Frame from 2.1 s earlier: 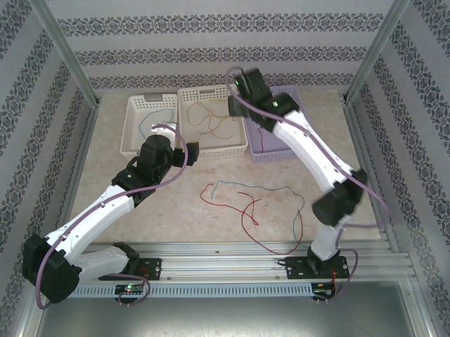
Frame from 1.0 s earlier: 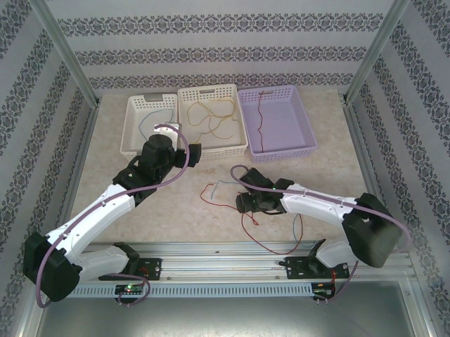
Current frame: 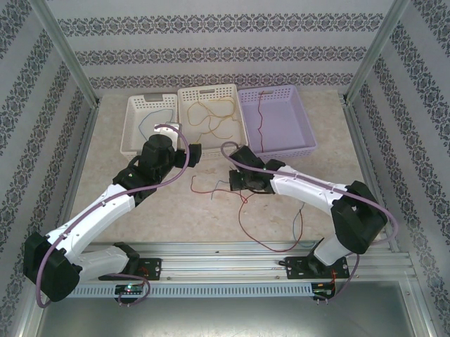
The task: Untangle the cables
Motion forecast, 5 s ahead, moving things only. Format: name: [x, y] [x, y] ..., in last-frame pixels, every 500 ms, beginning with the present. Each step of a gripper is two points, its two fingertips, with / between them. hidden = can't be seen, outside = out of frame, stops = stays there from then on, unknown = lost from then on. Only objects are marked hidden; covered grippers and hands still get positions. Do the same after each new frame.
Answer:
red cable with tight bend: [226, 190] [229, 166] [256, 146] [273, 146] [274, 141] [277, 137] [277, 134] [276, 134] [274, 135] stops
curved red cable: [267, 232] [265, 235] [265, 235] [265, 235] [266, 236] [265, 237] [261, 238] [253, 216] [244, 177] [239, 140] [251, 115]
robot's left gripper: [169, 140]/[196, 144] [197, 150]/[223, 158] [210, 202]/[233, 214] [216, 219]/[233, 230] [226, 217]/[240, 225] [232, 218]/[238, 221] [235, 218]/[235, 218] [228, 196]/[228, 196] [215, 143]/[215, 143] [229, 102]/[229, 102] [240, 80]/[240, 80]
robot's right gripper: [236, 180]/[236, 180] [240, 157]/[241, 157] [275, 143]/[276, 143] [294, 139]/[294, 139] [294, 133]/[294, 133] [292, 128]/[293, 129] [296, 126]/[297, 127] [294, 119]/[294, 119] [286, 123]/[291, 126] [287, 108]/[300, 114] [299, 130]/[322, 142]

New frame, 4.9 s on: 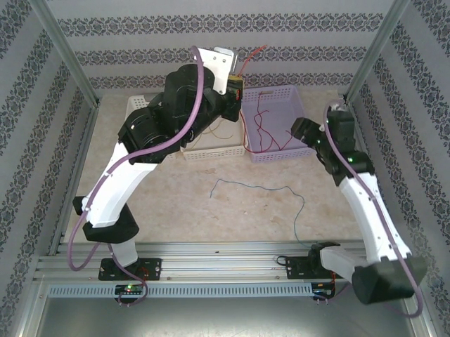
curved red cable: [248, 117] [261, 113] [272, 111] [279, 105] [283, 121] [284, 133] [281, 137] [281, 140] stops
robot's left gripper: [237, 80]/[237, 80] [255, 67]/[255, 67] [270, 74]/[270, 74] [271, 70]/[271, 70] [274, 91]/[274, 91] [272, 114]/[272, 114] [268, 124]/[268, 124] [264, 122]/[272, 127] [257, 109]/[277, 118] [251, 169]/[269, 181] [263, 180]/[279, 193]
robot's right gripper: [299, 123]/[318, 133] [310, 153]/[334, 163] [315, 181]/[341, 188] [318, 193]/[345, 199] stops

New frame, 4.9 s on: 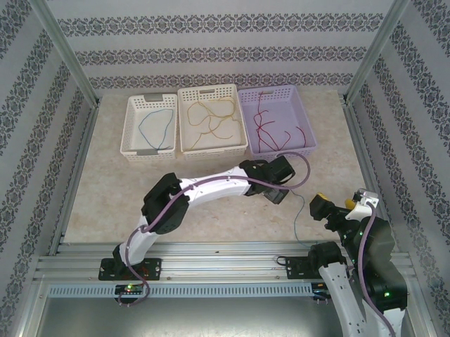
blue cable: [274, 197] [274, 197] [274, 197] [274, 197] [273, 197] [270, 197] [265, 193] [255, 181] [245, 169] [222, 143] [190, 116]
robot's left gripper: [260, 178]/[278, 192] [266, 183]/[280, 197] [269, 185]/[276, 192] [270, 186]/[275, 191] [272, 188]/[273, 189] [269, 185]/[269, 185] [266, 180]/[267, 180] [260, 167]/[260, 167] [246, 148]/[247, 148] [220, 114]/[220, 114] [181, 82]/[181, 83]

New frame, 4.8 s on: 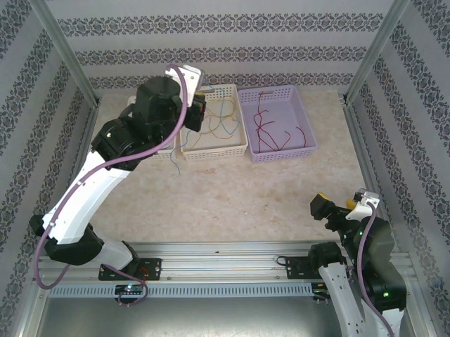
blue cable: [202, 119] [171, 110] [146, 107] [140, 116] [147, 122] [152, 128] [153, 130] stops
robot's left gripper: [199, 95]/[199, 95] [154, 70]/[154, 70] [130, 72]/[130, 72] [133, 75]/[133, 75] [142, 88]/[142, 88] [148, 106]/[148, 106] [153, 116]/[153, 116] [158, 127]/[158, 127] [153, 135]/[156, 134] [151, 130]/[158, 127] [145, 131]/[165, 122]

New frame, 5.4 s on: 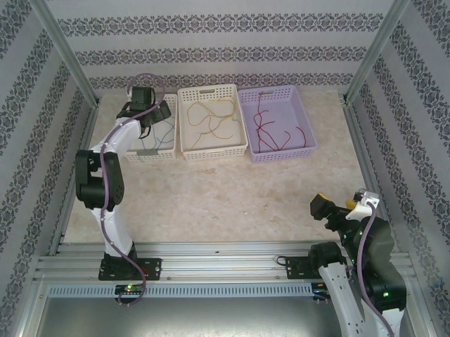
robot's left gripper: [140, 119]/[162, 110] [118, 116]/[143, 105] [112, 150]/[136, 138] [112, 152]/[136, 140] [112, 154]/[137, 142] [114, 154]/[138, 142] [117, 153]/[142, 143] [121, 157]/[145, 148] [127, 165]/[152, 160] [126, 165]/[151, 162] [129, 159]/[154, 157]
robot's right gripper: [319, 193]/[346, 200] [317, 192]/[344, 199] [313, 188]/[340, 195] [309, 164]/[337, 168] [309, 151]/[337, 156] [308, 158]/[334, 164] [300, 154]/[325, 157] [295, 152]/[319, 154] stops

